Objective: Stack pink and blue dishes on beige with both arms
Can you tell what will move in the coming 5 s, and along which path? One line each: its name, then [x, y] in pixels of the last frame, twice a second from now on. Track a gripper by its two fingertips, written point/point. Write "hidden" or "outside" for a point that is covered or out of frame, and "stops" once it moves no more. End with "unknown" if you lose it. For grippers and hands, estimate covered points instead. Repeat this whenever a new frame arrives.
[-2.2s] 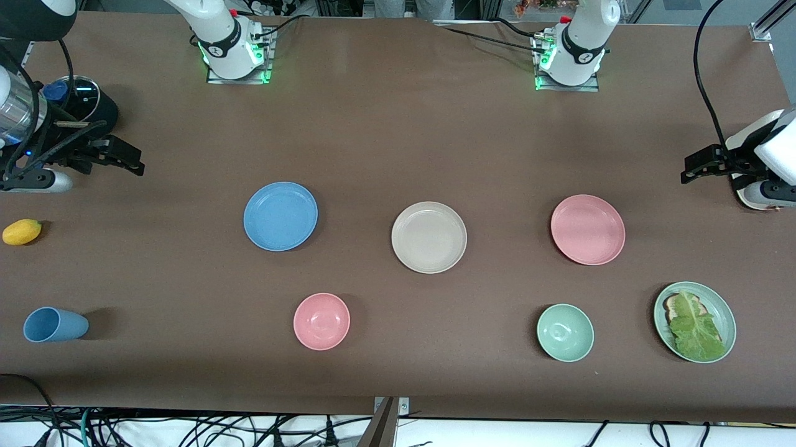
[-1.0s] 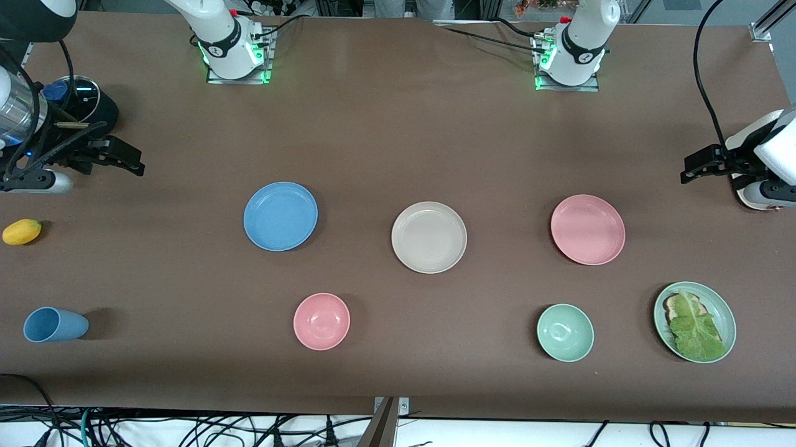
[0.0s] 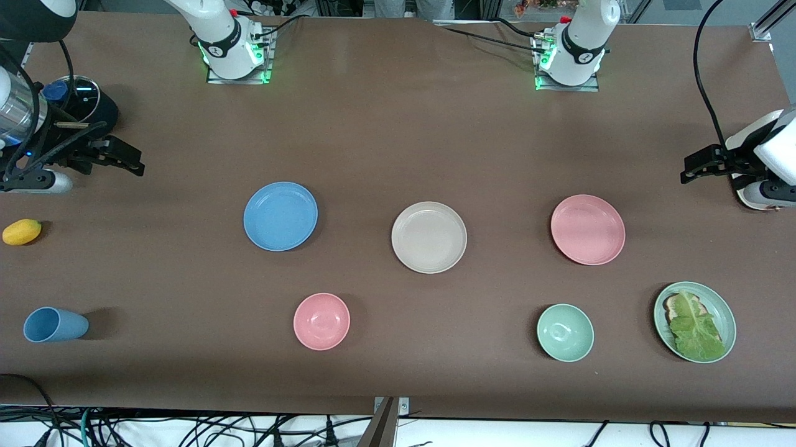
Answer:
pink plate: [587, 230] [587, 230] [587, 230] [587, 230] [587, 230] [586, 229] [572, 227] [519, 226] [442, 225] [437, 229] [432, 234]
robot's left gripper: [684, 178]/[732, 184] [679, 181]/[726, 187] [638, 221]/[676, 228] [619, 229]/[651, 235] [609, 226]/[638, 231] [616, 228]/[622, 229] [614, 229]/[616, 229] [562, 223]/[563, 223] [470, 222]/[472, 222] [465, 232]/[470, 232] [473, 242]/[502, 241]
robot's right gripper: [93, 170]/[140, 171] [93, 170]/[140, 171] [93, 170]/[140, 171] [93, 170]/[140, 171] [94, 171]/[141, 172] [95, 172]/[142, 174] [120, 190]/[164, 191] [172, 211]/[209, 211] [215, 220]/[248, 218] [228, 226]/[258, 225] [243, 227]/[254, 226]

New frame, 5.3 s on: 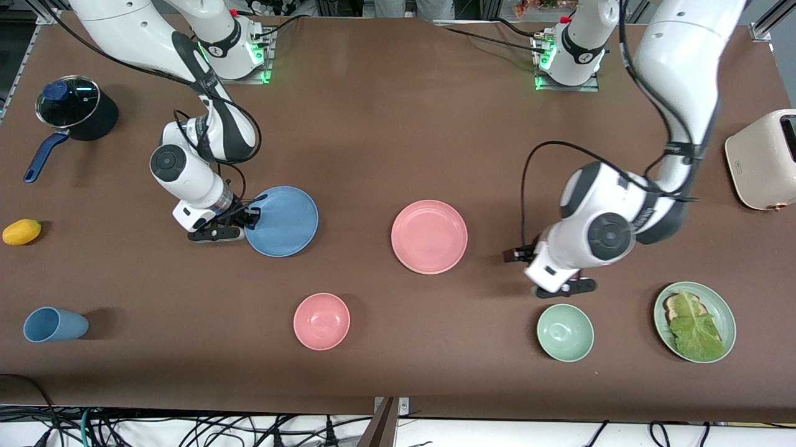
blue plate: [281, 221] [289, 226] [321, 234] [396, 231] [418, 236] [430, 238] stops
robot's left gripper: [510, 255]/[545, 251] [564, 266]/[600, 260] [627, 253]/[665, 251] [667, 196]/[713, 196] [666, 186]/[713, 186] stops
robot's right gripper: [246, 227]/[252, 227] [246, 230]/[249, 230] [280, 236]/[282, 236] [364, 226]/[366, 226] [387, 232]/[389, 232] [395, 231]/[396, 231] [388, 230]/[401, 233] [352, 233]/[384, 243] [258, 246]/[296, 255] [195, 220]/[239, 224] [129, 178]/[173, 182]

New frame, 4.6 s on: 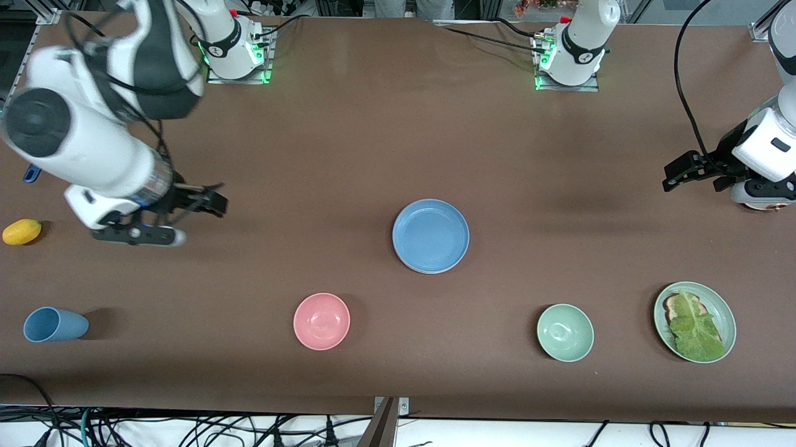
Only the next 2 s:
robot's right gripper: [173, 208]/[217, 212] [125, 169]/[169, 172] [115, 158]/[160, 161] [106, 163]/[152, 167] [92, 163]/[140, 167]

